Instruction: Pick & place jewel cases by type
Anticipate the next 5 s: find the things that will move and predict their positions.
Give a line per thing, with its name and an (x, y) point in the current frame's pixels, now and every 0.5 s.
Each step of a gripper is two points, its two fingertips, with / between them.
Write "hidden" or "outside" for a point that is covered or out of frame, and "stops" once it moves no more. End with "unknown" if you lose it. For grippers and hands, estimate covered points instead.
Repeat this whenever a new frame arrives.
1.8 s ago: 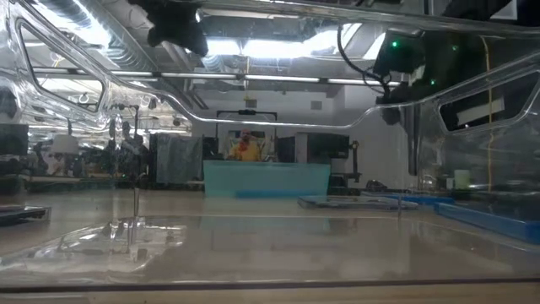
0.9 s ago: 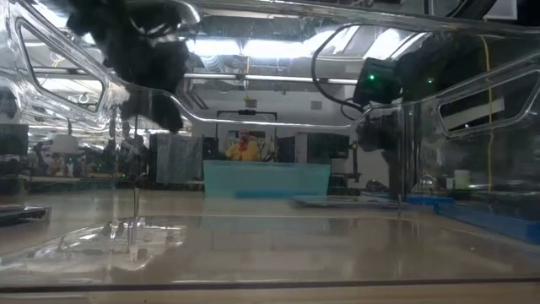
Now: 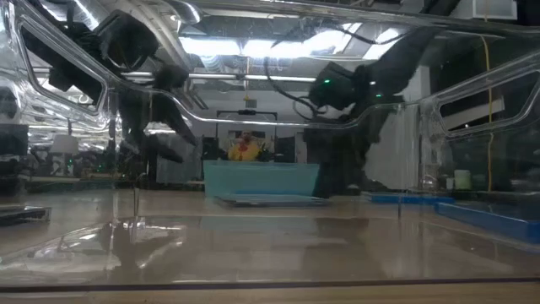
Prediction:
clear jewel case: (272, 200) (255, 200) (257, 200) (263, 200) (264, 200) (264, 200) (263, 197) (262, 188) (260, 179) (268, 165) (262, 182)
robot's left gripper: (184, 162)/(196, 146) (169, 192)/(188, 173) (182, 211)/(202, 191) (203, 216)/(225, 196) (203, 217)/(223, 199) (204, 214)/(223, 199) (204, 212)/(223, 198) (216, 191)/(232, 176) (226, 161)/(240, 144) (242, 134)/(254, 114) (230, 163)/(244, 147)
robot's right gripper: (312, 204)/(313, 204) (290, 202)/(290, 202) (291, 202)/(291, 202) (294, 203)/(294, 203) (296, 204)/(296, 204) (309, 210)/(309, 210) (314, 210)/(314, 211) (310, 210)/(310, 210) (310, 210)/(310, 210) (310, 210)/(310, 210) (314, 211)/(314, 211)

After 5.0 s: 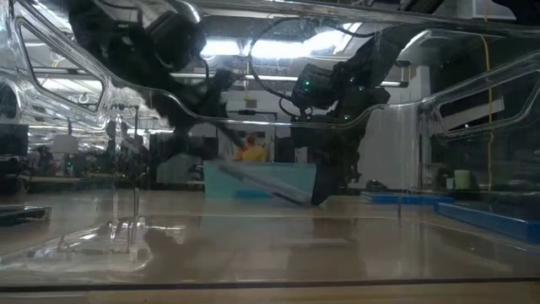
clear jewel case: (262, 182) (264, 182) (264, 177) (264, 172) (263, 167) (265, 164) (265, 139) (267, 45) (270, 4) hidden hidden
robot's left gripper: (230, 163)/(244, 147) (232, 161)/(247, 145) (256, 130)/(268, 111) (250, 141)/(263, 124) (236, 154)/(249, 140) (241, 151)/(242, 150) (242, 135)/(243, 133) (243, 31)/(243, 29) outside outside outside
robot's right gripper: (314, 211)/(314, 211) (316, 212)/(316, 212) (313, 213)/(313, 213) (315, 214)/(315, 214) (316, 214)/(316, 214) (315, 205)/(315, 205) (324, 147)/(324, 147) (336, 73)/(336, 73) outside outside outside

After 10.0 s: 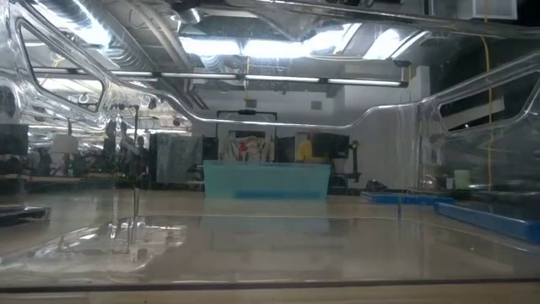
clear jewel case: (280, 13) (282, 19) (283, 23) (283, 27) hidden hidden hidden (346, 21) (353, 84) (387, 140) (400, 174)
clear plastic bin: (270, 148) (270, 148) (270, 148) (270, 148) (270, 148) (270, 148) (270, 148) (270, 148) (283, 148) (298, 148) (308, 148)
robot's left gripper: outside (247, 2)/outside outside outside outside outside outside outside outside stops
robot's right gripper: outside outside outside/(296, 11) outside/(297, 7) outside/(299, 4) (322, 7)/(320, 12) outside outside (346, 26)/(343, 36) (366, 55)/(361, 66) (384, 70)/(373, 88)

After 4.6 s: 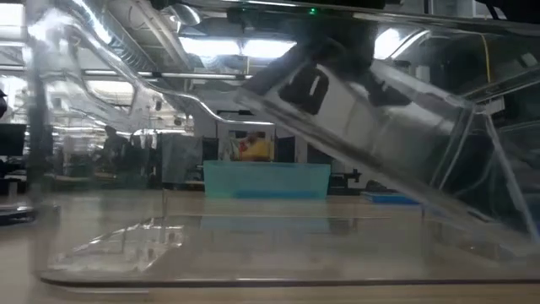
clear jewel case: (395, 150) (401, 180) (408, 209) (413, 233) stops
blue disc case: (408, 198) (408, 198) (408, 198) (408, 198) (408, 198) (408, 198) (408, 198) (408, 198) (398, 200) (388, 202) (373, 203)
clear plastic bin: (301, 148) (310, 147) (319, 147) (326, 147) stops
robot's left gripper: outside outside outside outside outside outside outside (220, 10)/(222, 4) stops
robot's right gripper: (372, 63)/(367, 74) (385, 69)/(373, 89) (324, 33)/(310, 53) (292, 51)/(292, 62) (326, 80)/(328, 85) (376, 154)/(380, 154) (392, 181)/(393, 180) (397, 192)/(398, 192) (392, 200)/(392, 200) (380, 205)/(380, 206) (330, 157)/(330, 157)

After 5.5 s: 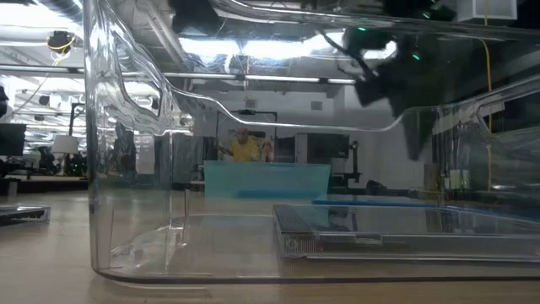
blue disc case: (373, 203) (373, 203) (373, 203) (369, 203) (360, 203) (317, 201) (294, 200) (294, 190) (299, 177) (301, 167) (296, 167)
robot's left gripper: (223, 39)/(225, 34) (248, 94)/(251, 89) (269, 121)/(276, 111) (284, 149)/(297, 132) (273, 182)/(291, 161) (255, 202)/(277, 187) (255, 199)/(278, 186) (260, 198)/(282, 183) (265, 173)/(286, 158) (281, 162)/(299, 145) (282, 161)/(290, 154)
robot's right gripper: (413, 162)/(413, 162) (447, 211)/(447, 211) (449, 217)/(448, 217) (434, 214)/(434, 214) (410, 212)/(410, 212) (370, 213)/(370, 213) (350, 216)/(350, 216) stops

